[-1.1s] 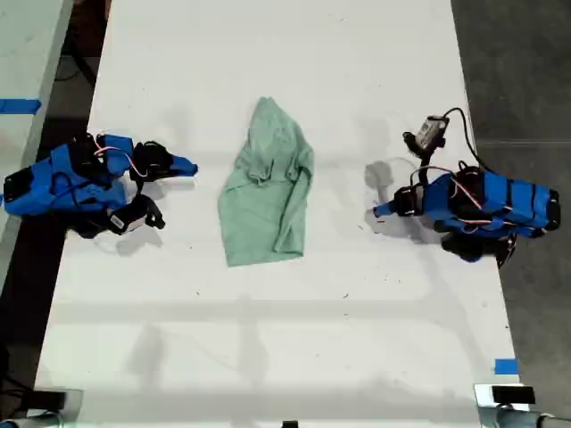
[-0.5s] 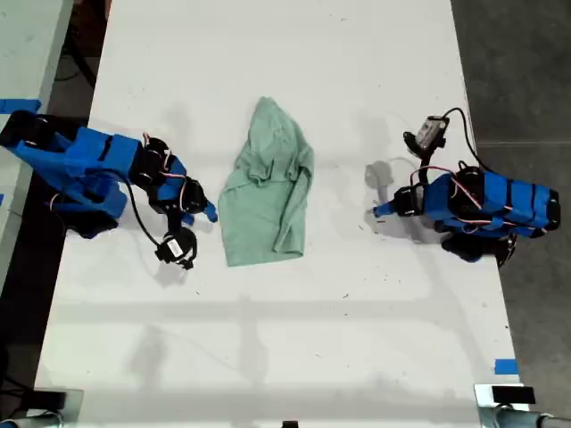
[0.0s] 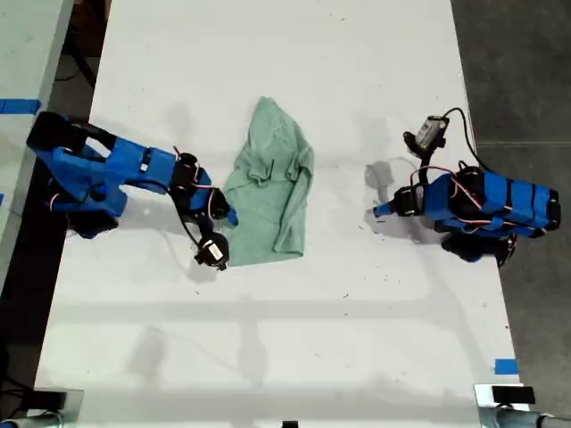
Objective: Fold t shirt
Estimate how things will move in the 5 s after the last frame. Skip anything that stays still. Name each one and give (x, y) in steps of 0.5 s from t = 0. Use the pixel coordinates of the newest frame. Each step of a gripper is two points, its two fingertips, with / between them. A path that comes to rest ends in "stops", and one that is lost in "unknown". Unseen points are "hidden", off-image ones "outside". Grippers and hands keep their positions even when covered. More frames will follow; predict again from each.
green cloth: (267, 190) (254, 195) (246, 195) (253, 190) (257, 191) stops
left gripper: (236, 225)/(209, 226) (213, 226)/(205, 228) (199, 215)/(196, 218) (234, 208)/(231, 211) (258, 234)/(248, 234) (249, 224)/(235, 224) (208, 200)/(200, 202) (199, 172)/(194, 178) (198, 175)/(194, 181) (200, 172)/(194, 181) (204, 179)/(196, 189)

